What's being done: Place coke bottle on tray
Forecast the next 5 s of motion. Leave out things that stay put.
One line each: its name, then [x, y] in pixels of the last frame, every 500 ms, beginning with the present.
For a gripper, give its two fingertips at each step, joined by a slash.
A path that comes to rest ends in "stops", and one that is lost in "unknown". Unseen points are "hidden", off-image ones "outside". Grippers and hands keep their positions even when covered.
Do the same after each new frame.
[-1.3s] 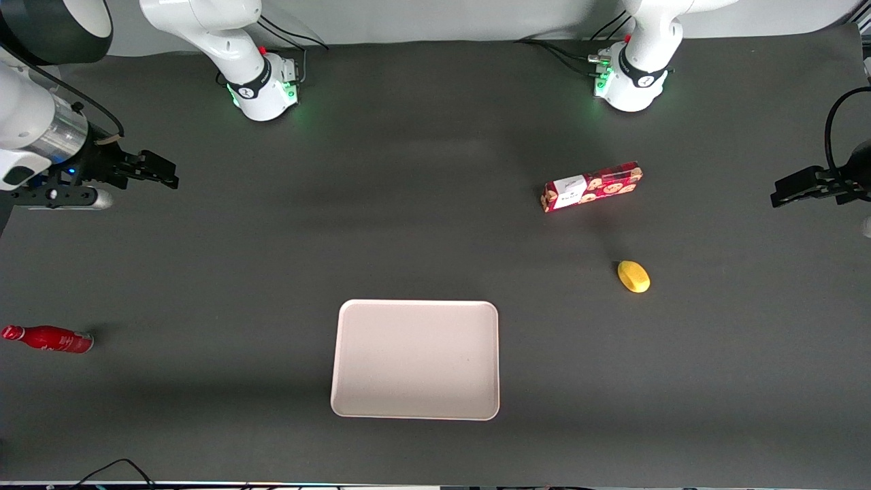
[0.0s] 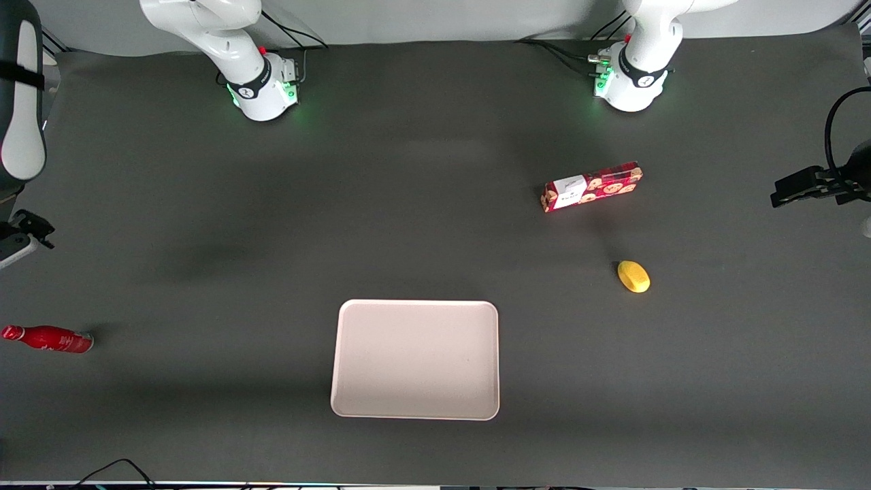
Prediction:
red coke bottle: [53, 339] [53, 339] [53, 339] [53, 339] [53, 339] [53, 339] [53, 339] [59, 333] [69, 323] [80, 312] [136, 285]
gripper: [3, 276]/[53, 247] [1, 316]/[43, 281] outside/[30, 286] outside/[29, 285] outside/[22, 306] [3, 358]/[30, 319] [10, 351]/[29, 324] [14, 346]/[24, 331] [27, 339]/[37, 325] [52, 316]/[63, 303] [55, 281]/[68, 269]

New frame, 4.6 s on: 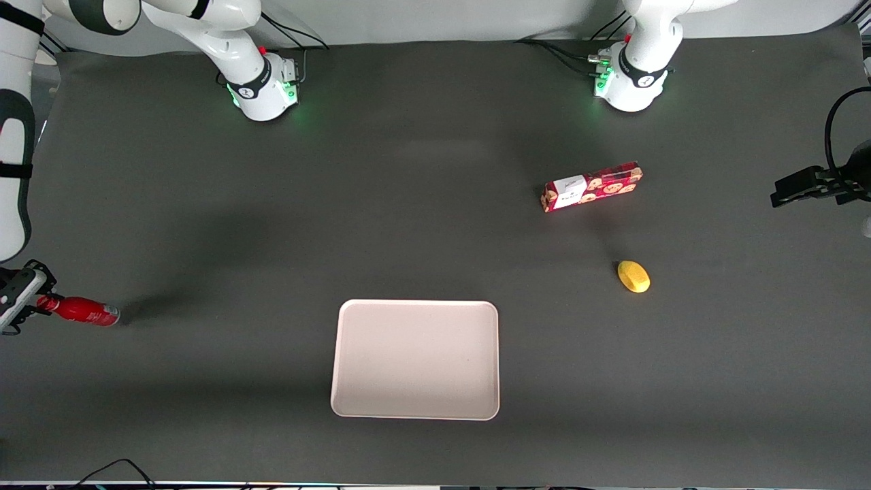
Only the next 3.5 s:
red coke bottle: [82, 310] [145, 281] [208, 252] [267, 238] [310, 280] [342, 315] [348, 321] [348, 321]
gripper: [52, 314]/[62, 301] [57, 273]/[71, 262] [130, 206]/[148, 199] [246, 236]/[263, 236] [319, 292]/[333, 295] [320, 304]/[334, 307] [327, 309]/[341, 312] [313, 307]/[347, 316]

